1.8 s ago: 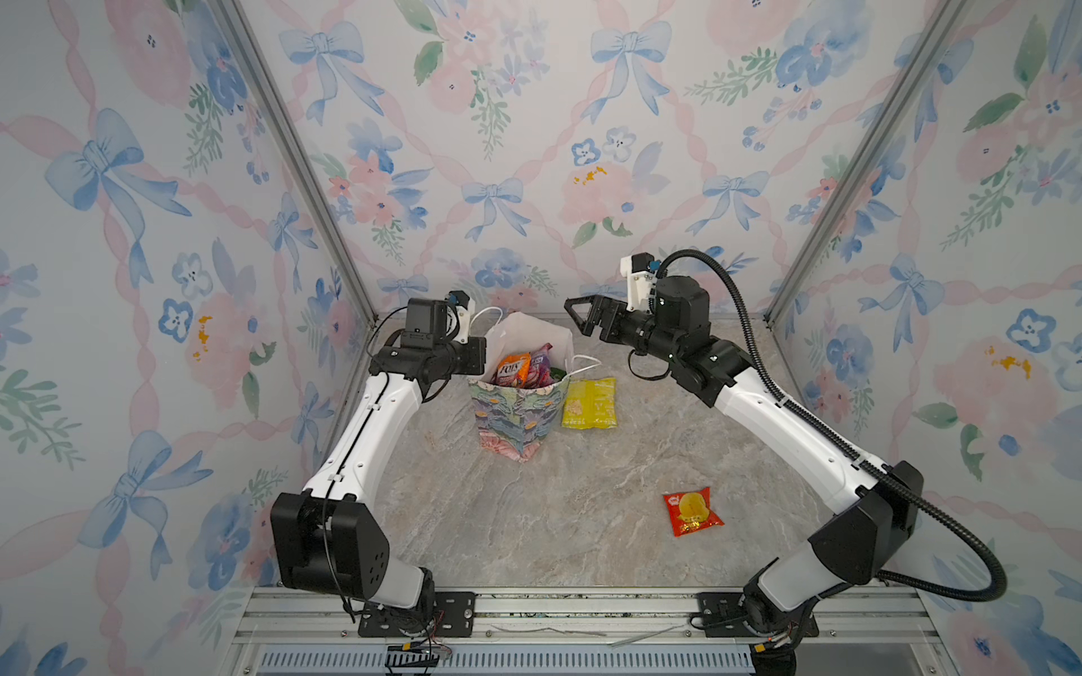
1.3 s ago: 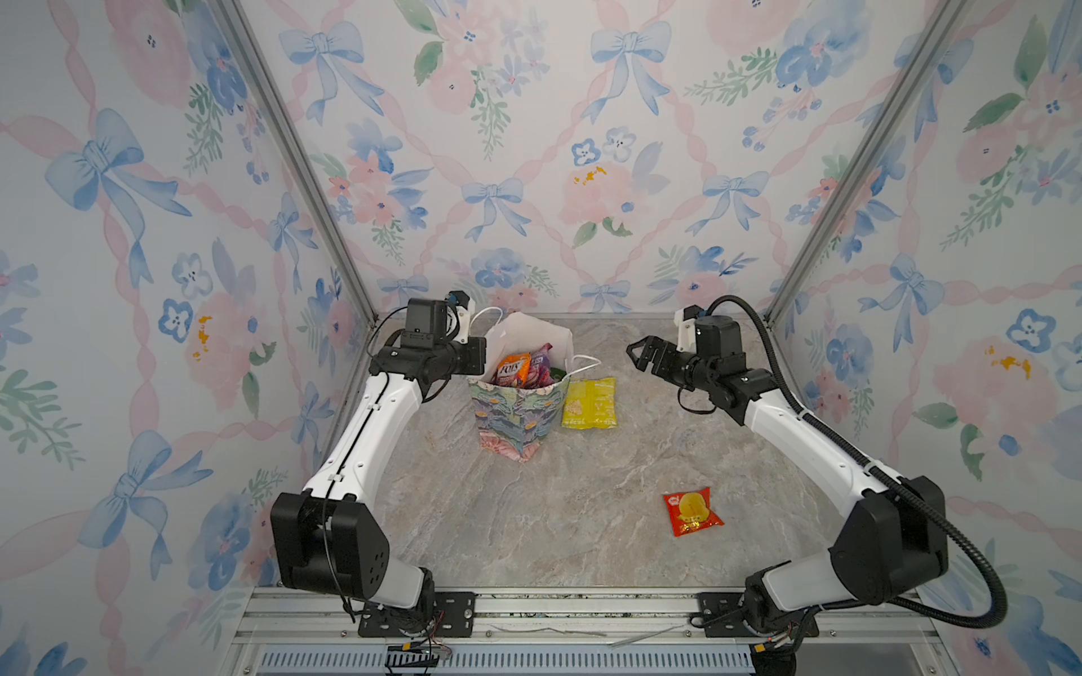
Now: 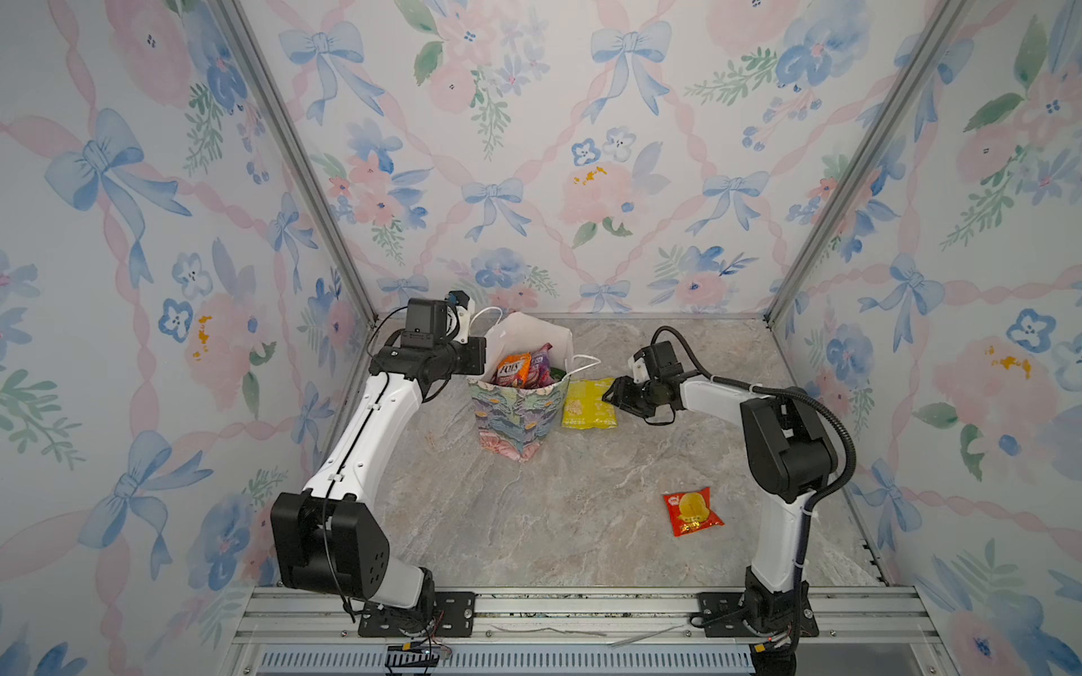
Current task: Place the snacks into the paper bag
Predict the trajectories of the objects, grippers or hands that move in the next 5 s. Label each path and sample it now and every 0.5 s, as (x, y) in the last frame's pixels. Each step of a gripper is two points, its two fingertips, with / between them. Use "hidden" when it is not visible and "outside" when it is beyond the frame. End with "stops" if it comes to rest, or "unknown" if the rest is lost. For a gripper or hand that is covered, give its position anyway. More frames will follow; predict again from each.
yellow snack packet: (590, 404) (584, 403) (595, 389) (616, 350) (612, 309) (569, 303) (535, 325) (524, 343) (527, 357) (526, 357) (519, 362)
right gripper: (605, 392)/(605, 402) (597, 398)/(599, 404) (609, 386)/(611, 391) (630, 352)/(631, 357) (627, 314)/(629, 319) (585, 307)/(587, 312) (550, 326)/(551, 331) (537, 336)/(543, 347) (536, 331)/(551, 357) (535, 323)/(550, 347) (519, 352)/(526, 367)

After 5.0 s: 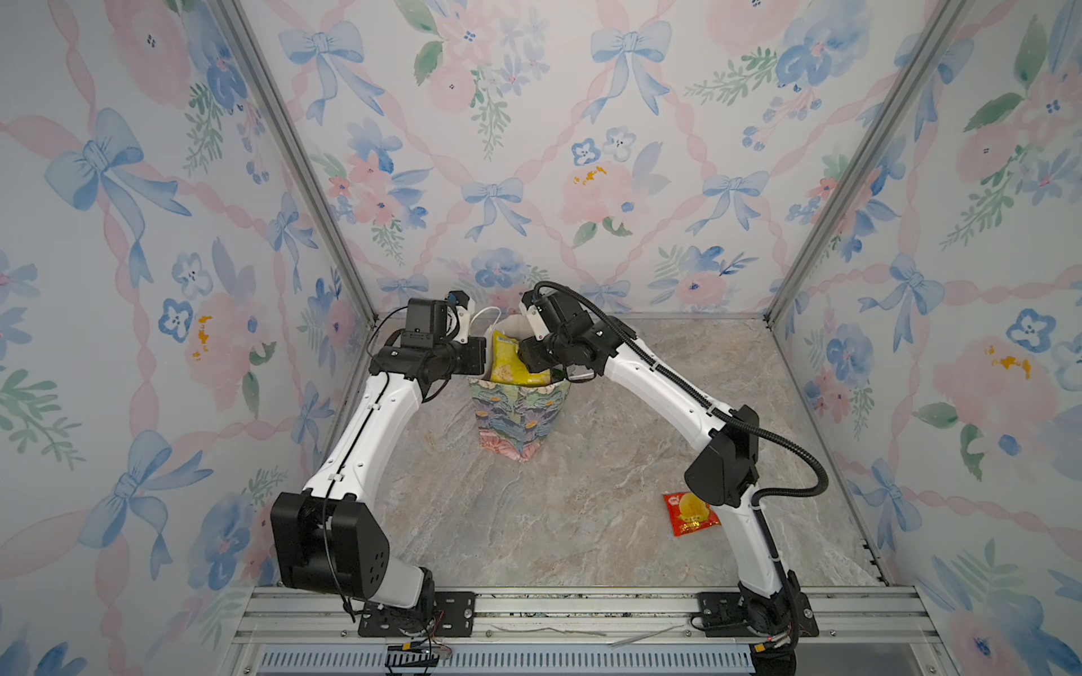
red snack packet: (692, 510) (692, 510) (692, 510) (692, 510) (692, 510) (688, 509) (683, 506) (680, 505) (677, 491) (656, 435) (603, 350)
right gripper: (519, 352)/(526, 367) (566, 365)/(571, 383) (616, 379)/(620, 401) (661, 438)/(662, 461) (663, 481)/(659, 504) (657, 487)/(652, 512) (661, 486)/(656, 511) (675, 496)/(673, 512) (673, 487)/(672, 498) (653, 433)/(653, 443) (607, 352)/(607, 360)

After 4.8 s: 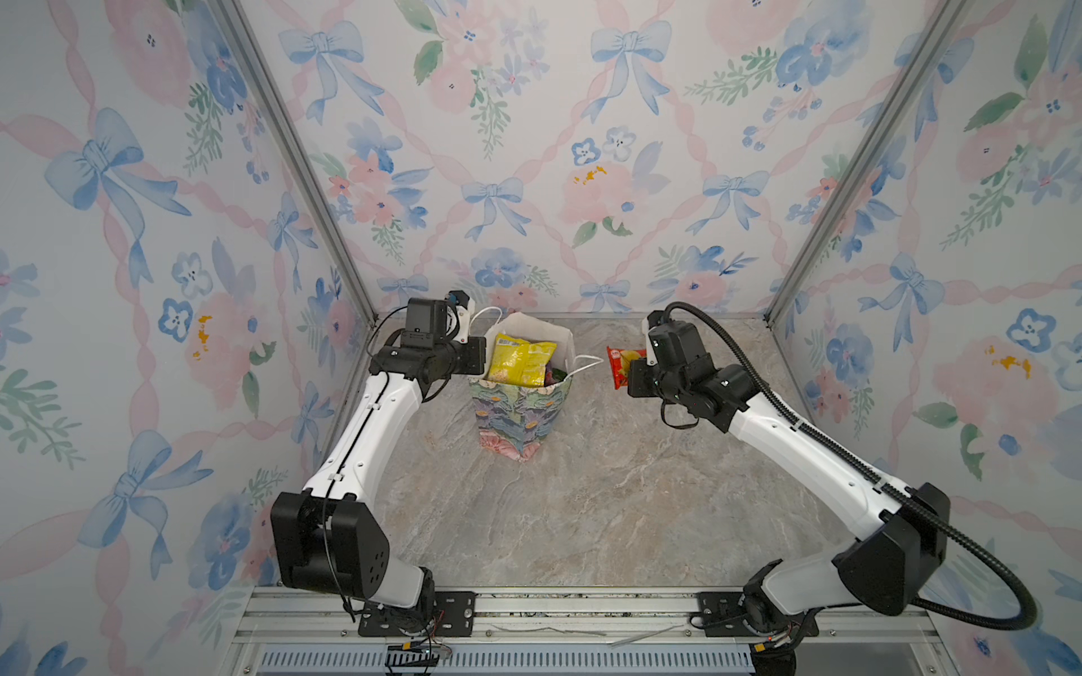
red snack packet: (629, 367) (565, 325) (534, 345) (528, 357) stops
left gripper: (489, 353)/(489, 360) (489, 353)/(489, 360) (489, 353)/(489, 360) (489, 353)/(489, 360) (489, 353)/(489, 360) (485, 346)/(492, 355) (480, 341)/(495, 349) (444, 375)/(472, 375) (407, 414)/(443, 410) (406, 416)/(443, 413) (416, 409)/(451, 407)
right gripper: (631, 368)/(631, 377) (571, 327)/(572, 334) (540, 341)/(543, 348) (532, 349)/(536, 355) (520, 354)/(530, 370) (524, 320)/(540, 347) (574, 314)/(591, 347) (660, 378)/(665, 408) (695, 419)/(708, 433) (694, 411)/(723, 414) (698, 407)/(729, 411)

